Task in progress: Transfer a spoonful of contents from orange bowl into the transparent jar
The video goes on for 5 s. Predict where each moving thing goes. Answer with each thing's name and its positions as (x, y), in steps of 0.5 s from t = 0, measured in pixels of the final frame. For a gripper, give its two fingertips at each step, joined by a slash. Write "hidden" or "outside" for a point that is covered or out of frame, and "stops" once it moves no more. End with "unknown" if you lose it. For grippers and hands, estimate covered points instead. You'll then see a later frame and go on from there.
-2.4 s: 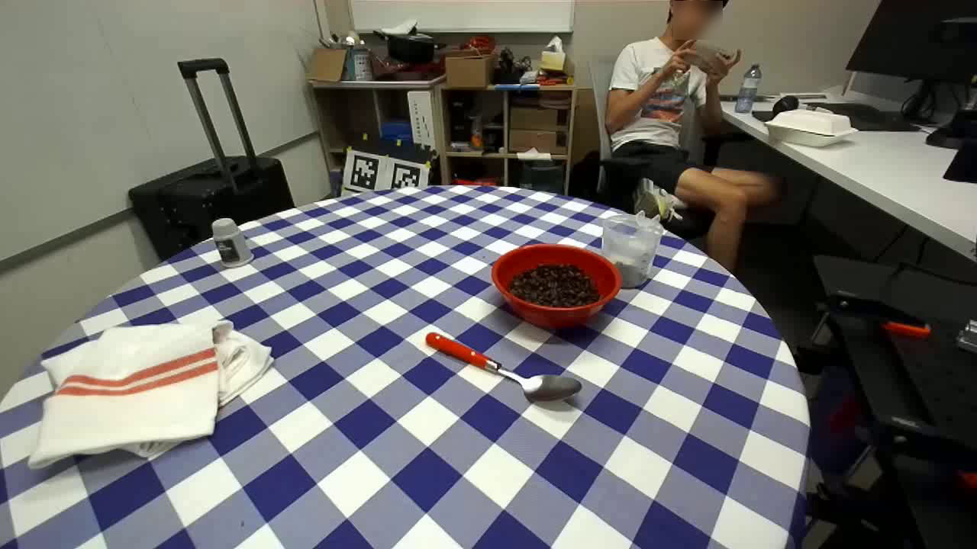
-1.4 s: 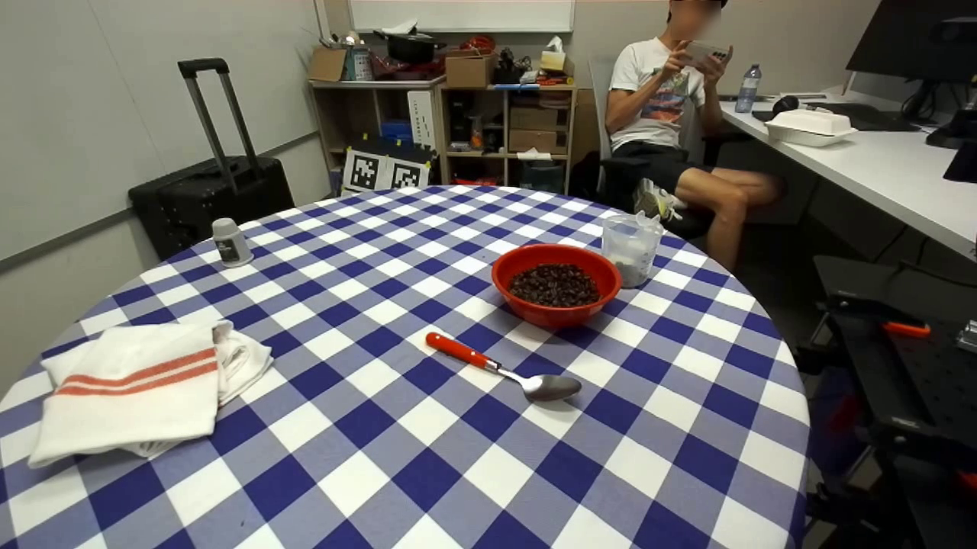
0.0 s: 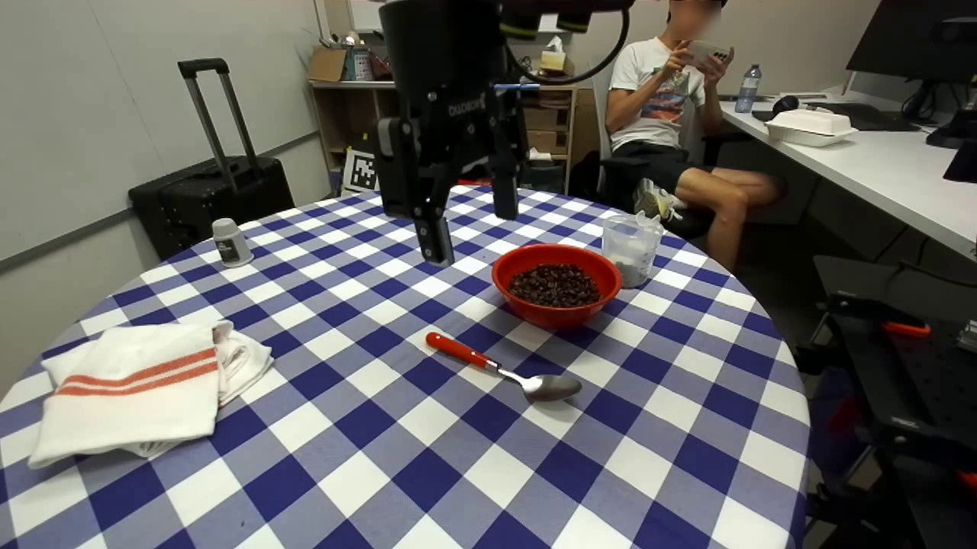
red-handled spoon: (505, 371) (505, 371) (505, 371) (505, 371) (505, 371) (502, 372) (503, 364) (493, 326) (468, 264) (474, 223) (509, 227)
gripper: (504, 219)/(444, 262) (475, 269)/(428, 316) (459, 287)/(413, 328) (456, 308)/(409, 350) (455, 329)/(421, 359) (435, 337)/(425, 346) (435, 337)/(425, 346) (417, 299)/(407, 308) (390, 227)/(379, 232) (417, 174)/(407, 179) (469, 174)/(459, 181)

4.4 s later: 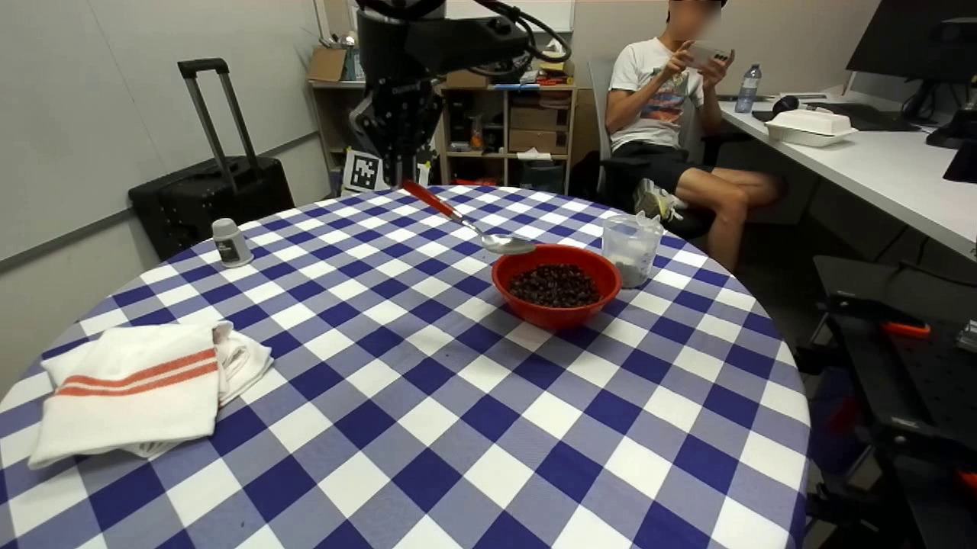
red-handled spoon: (467, 223) (502, 226) (529, 228) (534, 229) (537, 250) (532, 262) (523, 268) (515, 271) (519, 268) stops
gripper: (406, 181)/(395, 186) (462, 173)/(452, 179) (477, 174)/(467, 181) (489, 172)/(479, 179) (490, 193)/(480, 201) (483, 206)/(473, 214) (472, 214)/(462, 222) (471, 220)/(461, 228) (479, 218)/(469, 225) (480, 217)/(469, 224) (488, 203)/(477, 209)

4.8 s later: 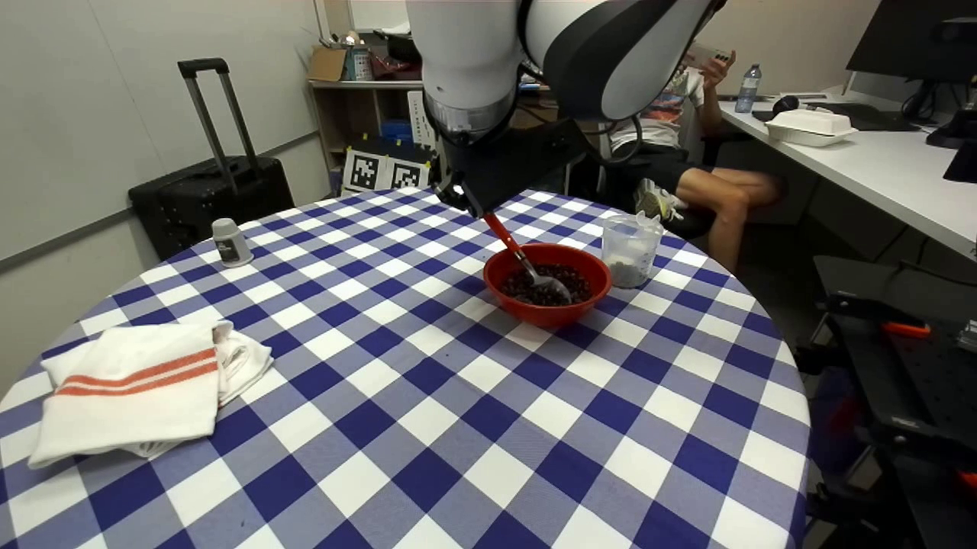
red-handled spoon: (525, 262) (526, 265) (527, 267) (526, 252) (542, 218) (582, 177) (627, 154) (645, 140) (650, 134) (643, 136) (602, 167)
gripper: (486, 208)/(475, 214) (482, 203)/(472, 208) (478, 218)/(468, 223) (467, 205)/(457, 209) (475, 174)/(465, 178) (519, 134)/(510, 136) (575, 112)/(567, 114) (602, 100)/(593, 101) (613, 87)/(602, 89) (611, 85)/(601, 88) (557, 117)/(545, 120)

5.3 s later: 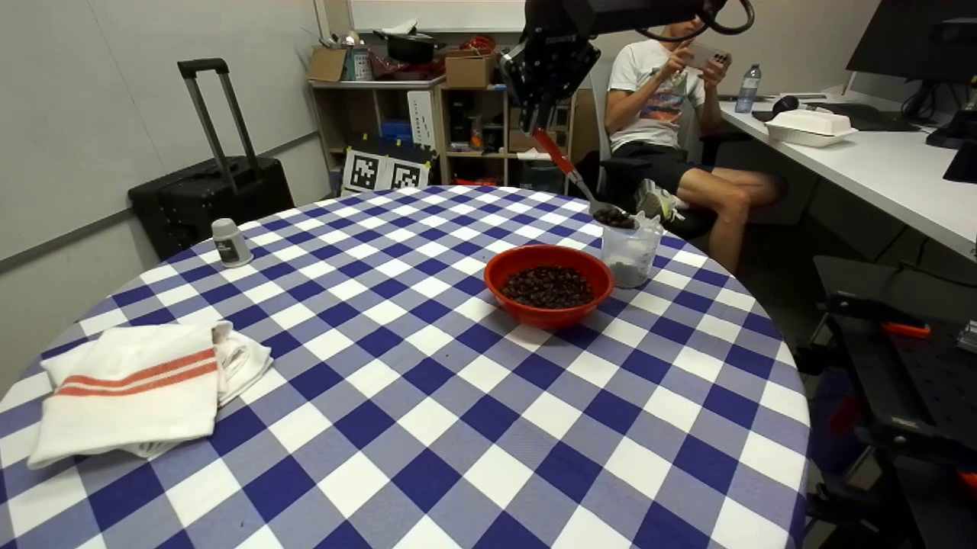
red-handled spoon: (580, 183) (546, 209) (519, 202) (537, 193) (562, 184) (586, 175) (598, 176) stops
gripper: (537, 129)/(525, 132) (497, 157)/(486, 160) (474, 155)/(463, 158) (482, 133)/(471, 136) (511, 123)/(501, 126) (546, 126)/(535, 129) (563, 127)/(552, 130) (563, 129)/(553, 132) (570, 131)/(560, 134) (569, 131)/(559, 135) (577, 129)/(567, 133)

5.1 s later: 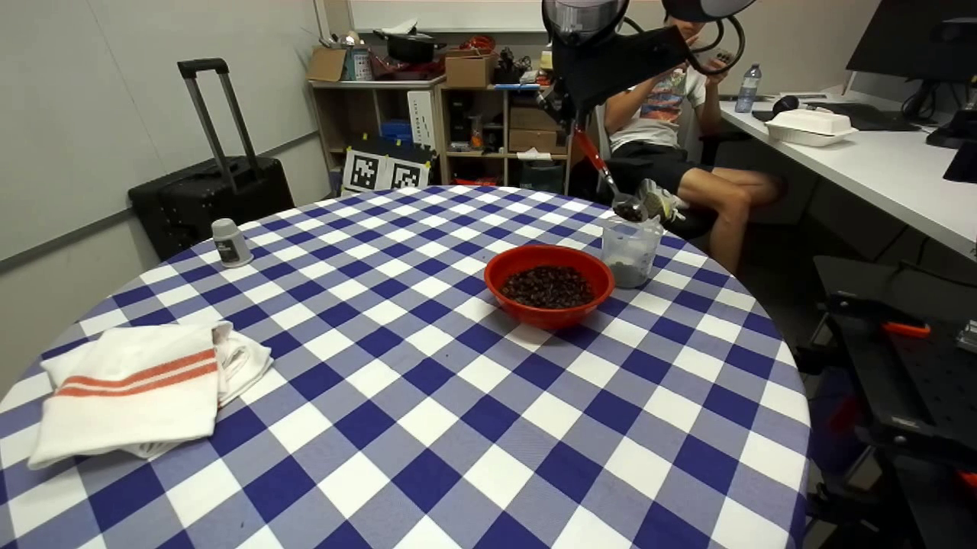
red-handled spoon: (608, 177) (615, 173) (618, 177) (618, 181) (613, 182) (608, 184) (597, 251) (578, 328) (530, 364) (520, 374) (510, 383)
gripper: (579, 127)/(569, 132) (585, 118)/(574, 123) (588, 107)/(578, 113) (581, 129)/(571, 135) (567, 111)/(556, 115) (523, 142)/(513, 148) (493, 212)/(483, 221) (476, 296)/(466, 306) (451, 321)/(440, 330) (451, 336)/(438, 343) (458, 319)/(420, 341)

